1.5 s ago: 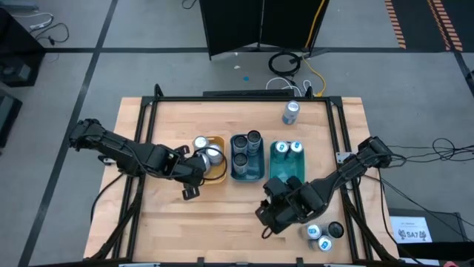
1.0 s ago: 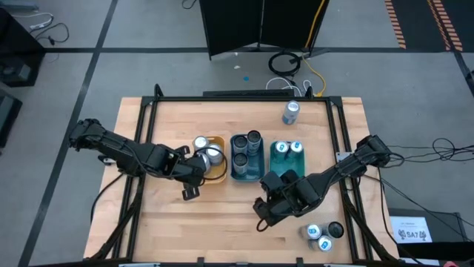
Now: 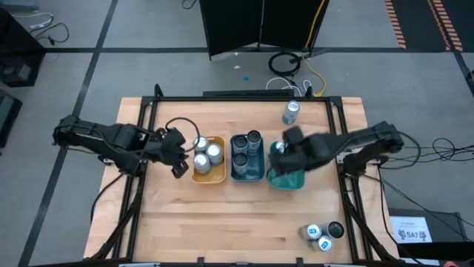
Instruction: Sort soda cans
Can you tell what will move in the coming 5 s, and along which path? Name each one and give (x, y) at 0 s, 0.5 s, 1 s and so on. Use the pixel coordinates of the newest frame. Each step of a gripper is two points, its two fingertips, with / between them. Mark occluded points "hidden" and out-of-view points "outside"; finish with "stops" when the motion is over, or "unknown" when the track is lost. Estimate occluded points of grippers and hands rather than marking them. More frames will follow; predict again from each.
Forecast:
silver can with blue and yellow base: (291, 113) (291, 113) (291, 113) (291, 113) (291, 113) (285, 101) (256, 119) (219, 159) hidden hidden hidden
robot's left gripper: (185, 151)/(189, 157) (184, 139)/(190, 143) (186, 133)/(192, 136) (185, 133)/(191, 136) (185, 133)/(191, 136) (183, 134)/(189, 137) (176, 132)/(182, 136) (169, 133)/(174, 138) (164, 134)/(169, 139) stops
robot's right gripper: (278, 151)/(297, 143) (295, 115)/(314, 110) (290, 106)/(307, 102) (285, 109)/(301, 105) (287, 113)/(299, 109) (284, 102)/(295, 98) (256, 117)/(264, 109) (217, 163)/(225, 149) (208, 188)/(218, 176) (219, 195)/(228, 184) (222, 200)/(233, 186)

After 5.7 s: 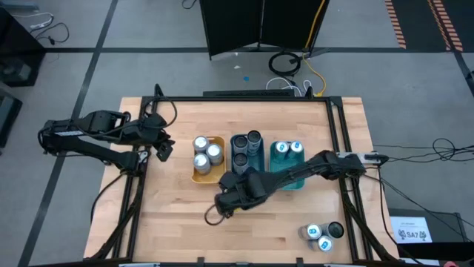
robot's left gripper: (171, 136)/(175, 141) (186, 154)/(190, 158) (212, 175)/(215, 179) (234, 182)/(236, 184) (239, 161)/(242, 163) (238, 149)/(242, 152) (233, 145)/(246, 153) (240, 153)/(252, 161) (238, 171)/(250, 178) (230, 185)/(244, 193) (221, 184)/(236, 192)
robot's right gripper: (226, 198)/(239, 183) (244, 198)/(253, 188) (267, 217)/(268, 215) (291, 218)/(291, 217) stops

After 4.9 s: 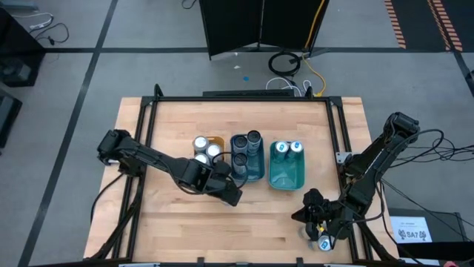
robot's left gripper: (222, 184)/(236, 192) (220, 188)/(234, 197) (221, 189)/(235, 198) (221, 189)/(235, 198) (221, 189)/(235, 198) (221, 189)/(235, 197) (221, 187)/(234, 195) (205, 166)/(220, 172) (208, 162)/(223, 168) (212, 168)/(227, 174) (213, 168)/(228, 174)

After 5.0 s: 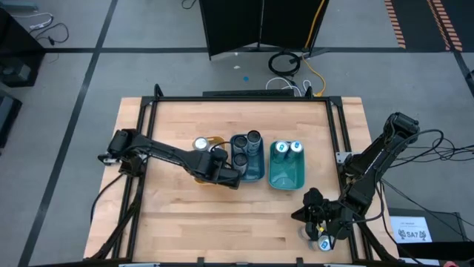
robot's left gripper: (213, 168)/(228, 174) (213, 166)/(228, 173) (213, 167)/(228, 173) (212, 166)/(229, 173) (213, 166)/(231, 175) (221, 163)/(236, 177) (225, 170)/(230, 192) (229, 179)/(227, 202) (222, 186)/(218, 207) (207, 186)/(205, 207) (201, 190)/(202, 212)
robot's right gripper: (291, 216)/(292, 215) (291, 216)/(292, 215) (291, 216)/(292, 215) (291, 216)/(292, 216) (291, 216)/(292, 216) (291, 217)/(292, 216) (285, 207)/(285, 207) (280, 196)/(280, 196) (292, 216)/(292, 216) (296, 219)/(297, 218) (299, 225)/(308, 214)

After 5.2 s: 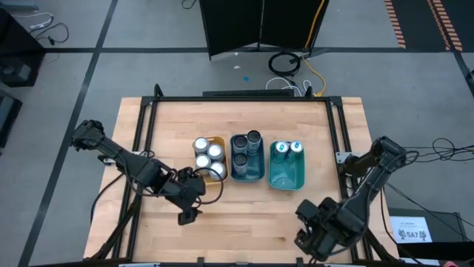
teal can with blue tab: (310, 232) (310, 232) (310, 232) (310, 232) (310, 232) (309, 231) (298, 221) (294, 190) hidden hidden hidden
robot's right gripper: (301, 233)/(313, 219) (303, 239)/(315, 224) (304, 239)/(317, 224) (307, 235)/(319, 220) (306, 239)/(318, 225) (308, 236)/(316, 227) (303, 229)/(312, 220) (291, 194)/(299, 186) (290, 167)/(300, 161) (280, 164)/(290, 159) (277, 166)/(286, 160)

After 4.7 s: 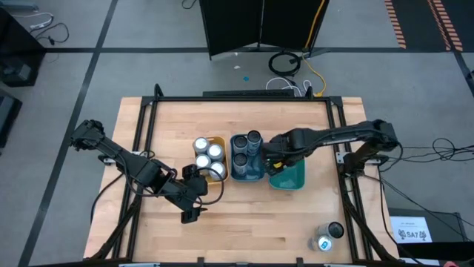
robot's right gripper: (279, 165)/(289, 160) (276, 166)/(287, 159) (276, 165)/(288, 158) (286, 172)/(298, 166) (300, 204)/(311, 195) (302, 216)/(316, 201) (298, 237)/(300, 215) (316, 254)/(309, 230) (321, 252)/(311, 230) (325, 254)/(315, 232) (323, 250)/(317, 237)

